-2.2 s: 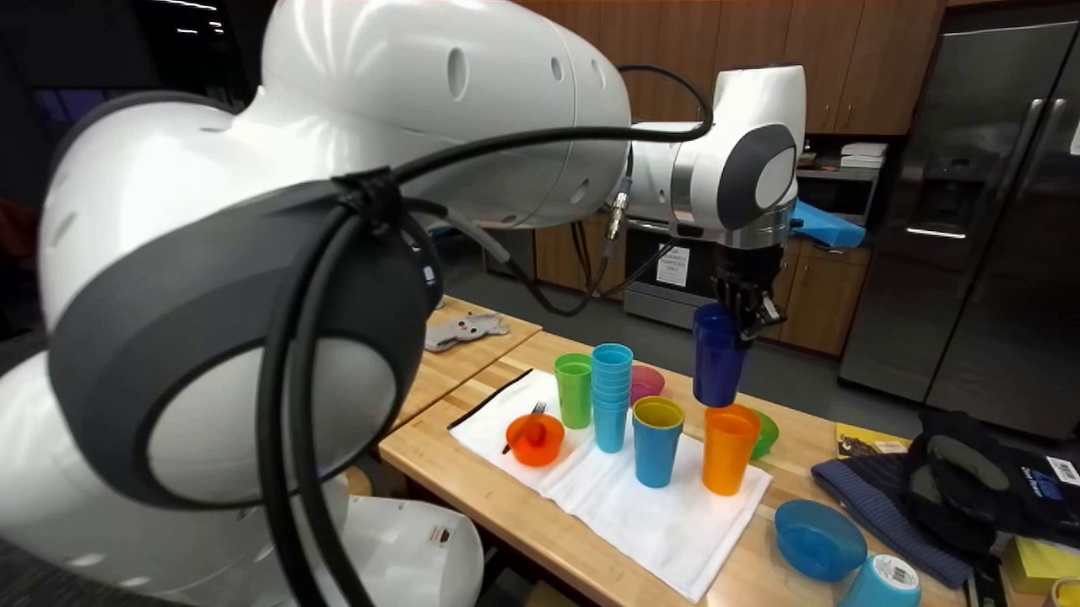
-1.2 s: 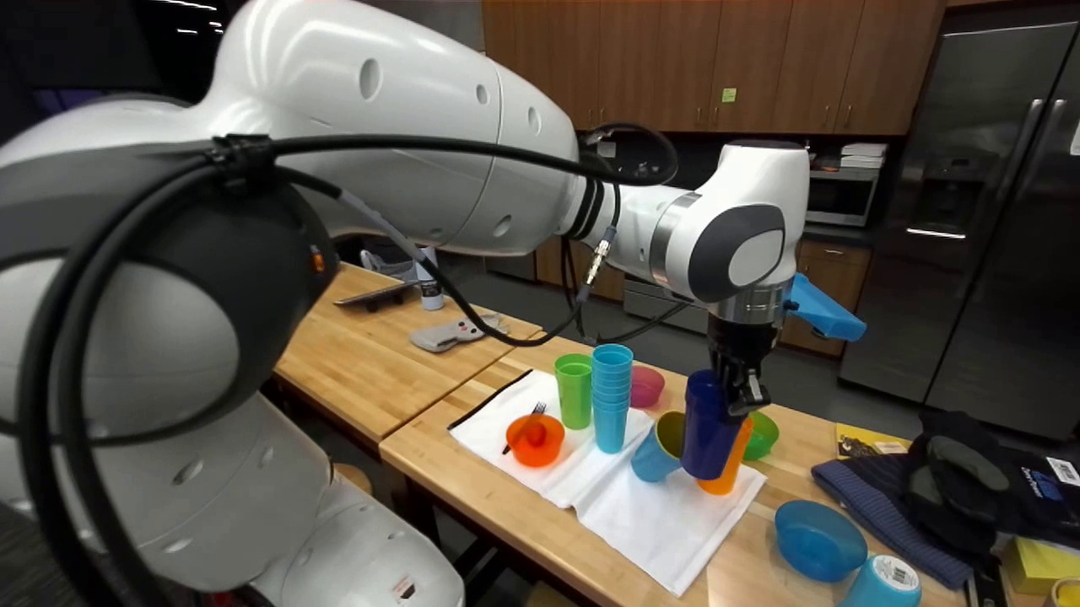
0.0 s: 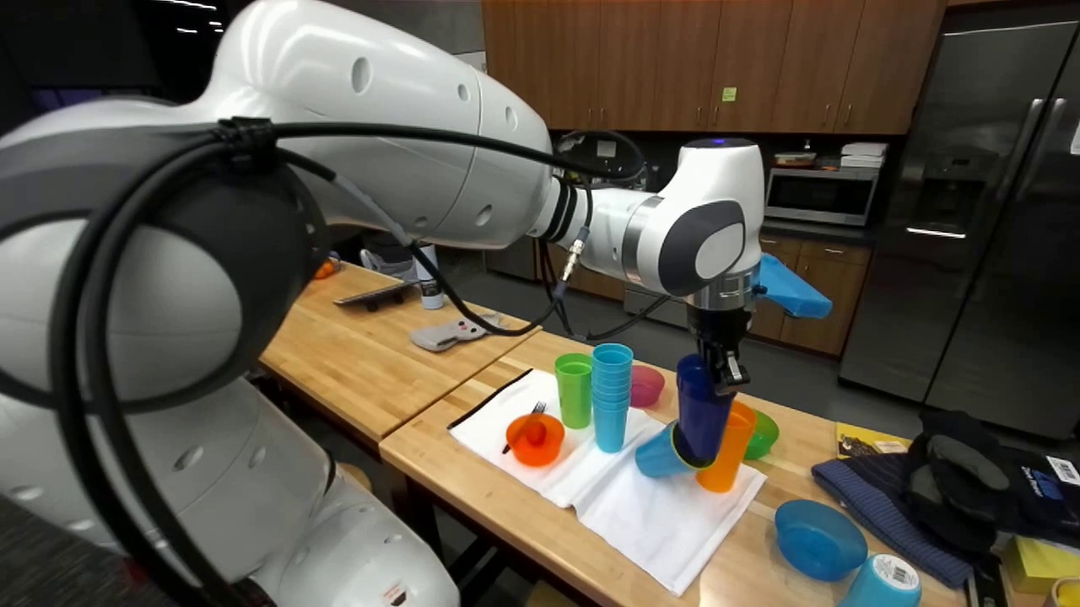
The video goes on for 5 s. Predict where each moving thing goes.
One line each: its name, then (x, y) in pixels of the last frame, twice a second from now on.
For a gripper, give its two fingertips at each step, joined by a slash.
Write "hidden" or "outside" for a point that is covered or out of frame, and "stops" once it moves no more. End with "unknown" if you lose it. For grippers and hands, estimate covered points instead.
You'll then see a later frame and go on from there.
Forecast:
dark blue cup: (704, 408) (694, 373) (684, 362) (674, 356) (653, 359) (629, 377) (621, 391) (635, 392) (645, 397) (656, 402) (673, 406)
blue cup with nested yellow cup: (673, 449) (673, 443) (679, 471) (686, 507) (682, 512) (678, 516) (669, 521) (654, 528) stops
gripper: (719, 403)/(720, 404) (707, 362)/(708, 364) (699, 356)/(700, 358) (689, 349)/(690, 350) (665, 349)/(666, 350) (645, 374)/(646, 375) (630, 385)/(631, 386) (659, 378)/(660, 379) (672, 371)/(674, 372) (672, 392)/(673, 393) (690, 397)/(691, 399)

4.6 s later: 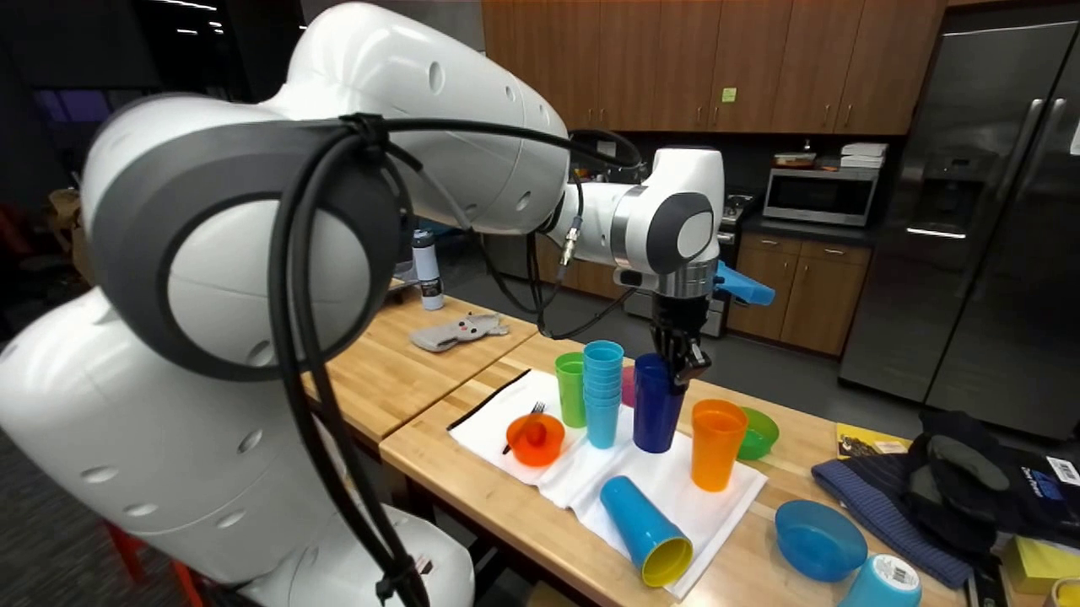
dark blue cup: (658, 403) (676, 407) (683, 417) (683, 414) (678, 397) (665, 389) (659, 401) (657, 422) stops
gripper: (675, 394)/(677, 395) (693, 397)/(694, 399) (700, 408)/(701, 409) (698, 410)/(699, 411) (692, 392)/(693, 393) (675, 384)/(676, 385) (672, 392)/(672, 394) (667, 396)/(673, 406) (666, 397)/(673, 407) (662, 381)/(679, 404) (657, 363)/(680, 394)

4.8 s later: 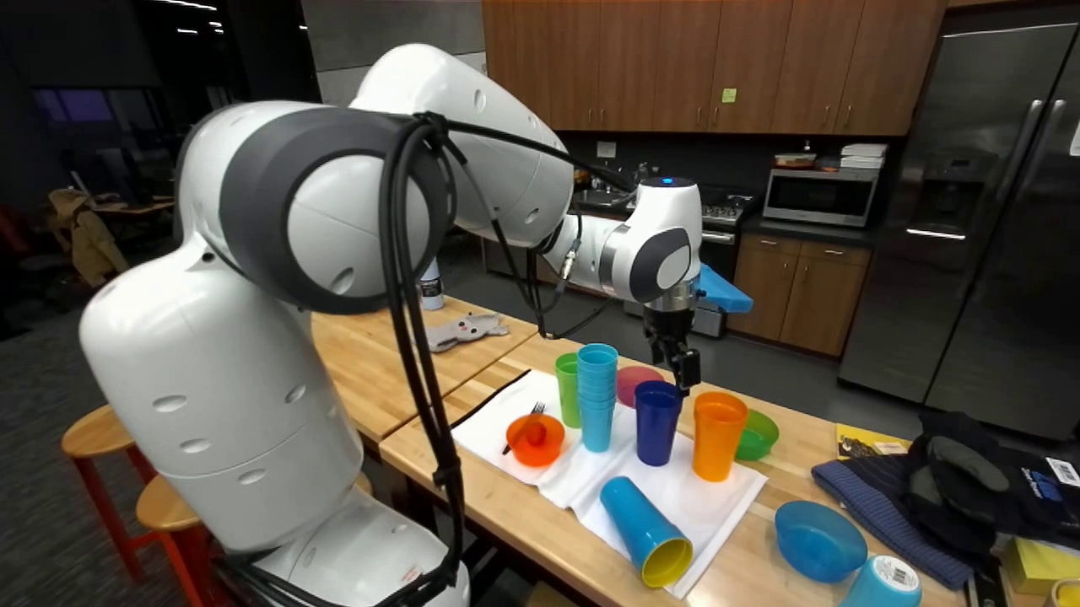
gripper: (659, 366)/(683, 396) (663, 365)/(689, 396) (648, 361)/(677, 390) (599, 345)/(628, 370) (609, 359)/(637, 385) (605, 354)/(634, 380) (598, 358)/(626, 383) (596, 368)/(623, 394) (597, 376)/(621, 398) (609, 389)/(617, 396) (617, 391)/(620, 393)

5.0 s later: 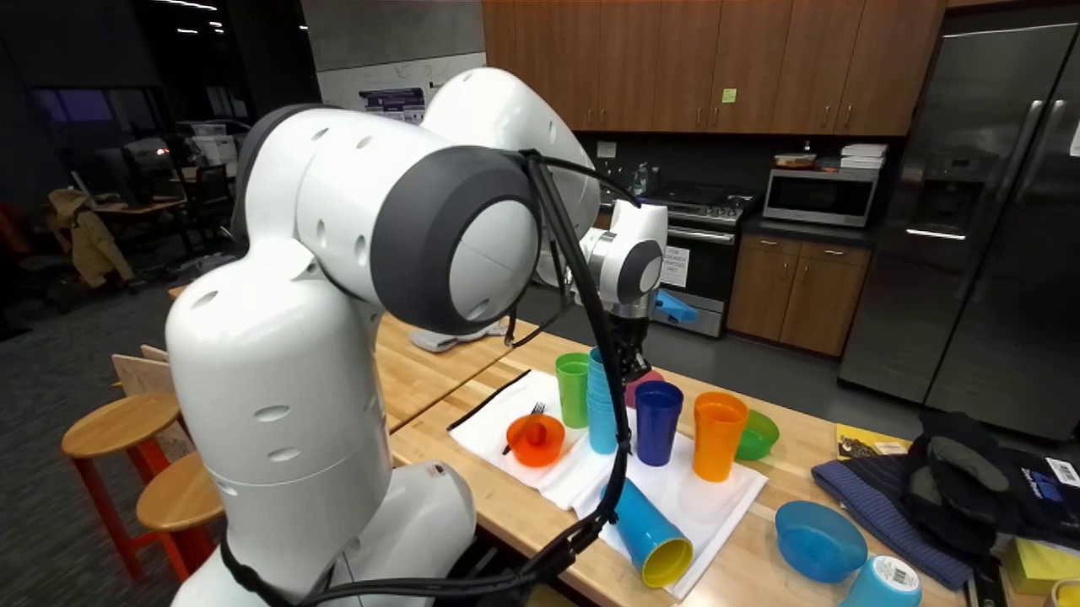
stack of light blue cups: (606, 400) (609, 394) (611, 388) (617, 384) (632, 374) (638, 369) (639, 366) (641, 362) (631, 336) (616, 305) (589, 290)
gripper: (617, 391)/(620, 393) (621, 383)/(624, 386) (623, 376)/(626, 378) (628, 373)/(631, 376) (643, 364)/(647, 366) (648, 360)/(651, 362) (649, 358)/(652, 360) (650, 354)/(653, 356) (641, 324)/(644, 326) (628, 293)/(631, 295) (598, 278)/(601, 279)

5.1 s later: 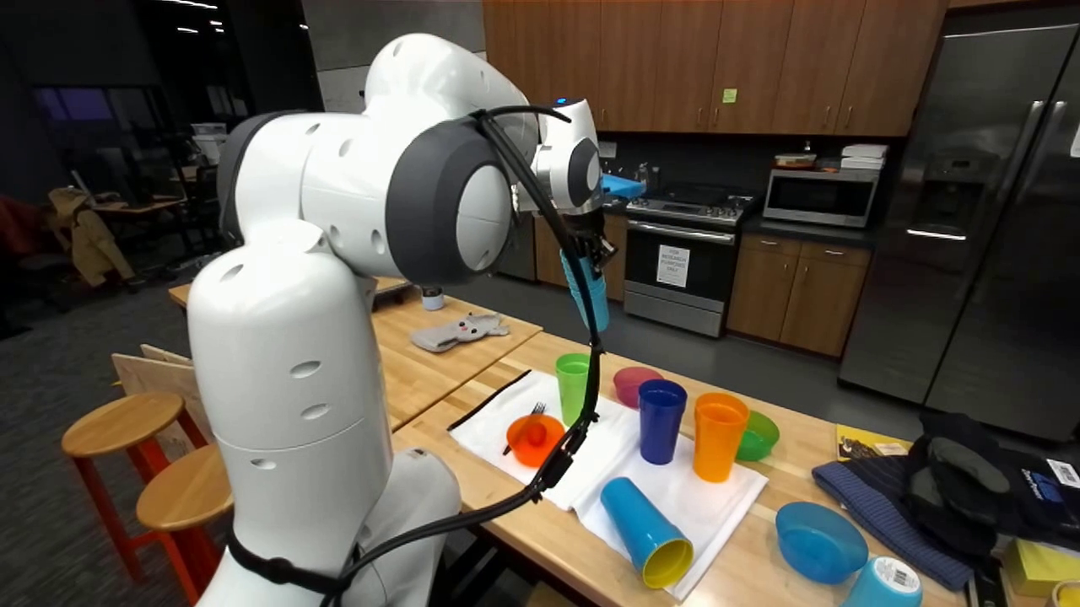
stack of light blue cups: (586, 288) (568, 299) (554, 306) (544, 311) (532, 320) (528, 331) (531, 341) (533, 348) hidden hidden hidden
gripper: (594, 277)/(598, 278) (577, 286)/(580, 287) (561, 290)/(564, 291) (553, 294)/(556, 295) (539, 305)/(542, 305) (538, 316)/(541, 317) (541, 326)/(545, 327) stops

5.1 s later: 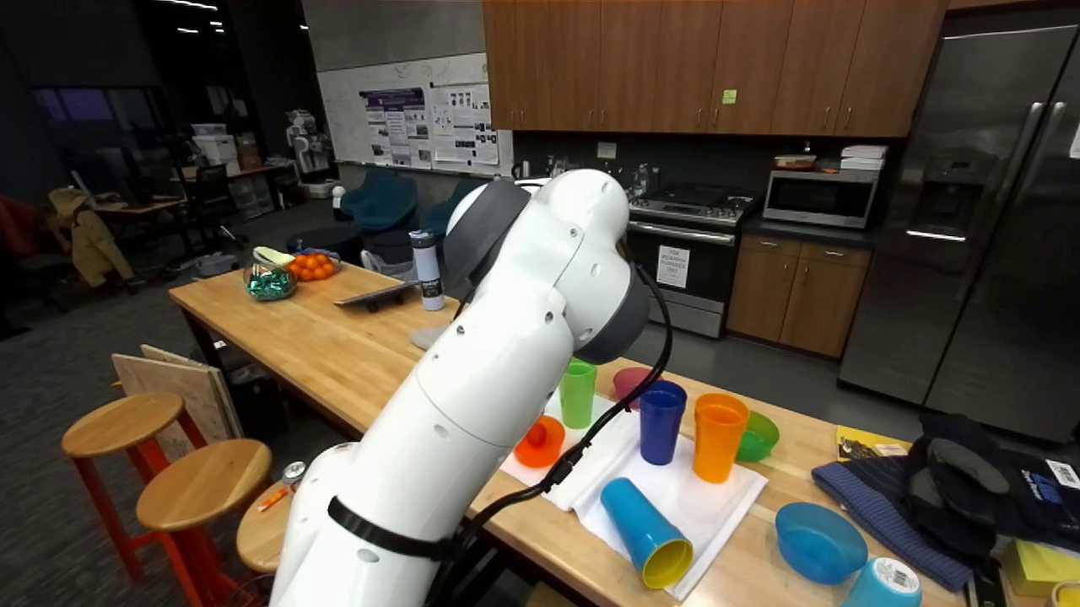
gripper: (538, 330)/(549, 334) (535, 324)/(554, 331) (529, 300)/(559, 311) (551, 293)/(582, 304) (639, 334)/(667, 355) (690, 400)/(715, 436) (686, 397)/(710, 432) (674, 403)/(695, 439) (634, 449)/(643, 489) (633, 475)/(636, 518) (639, 492)/(648, 537)

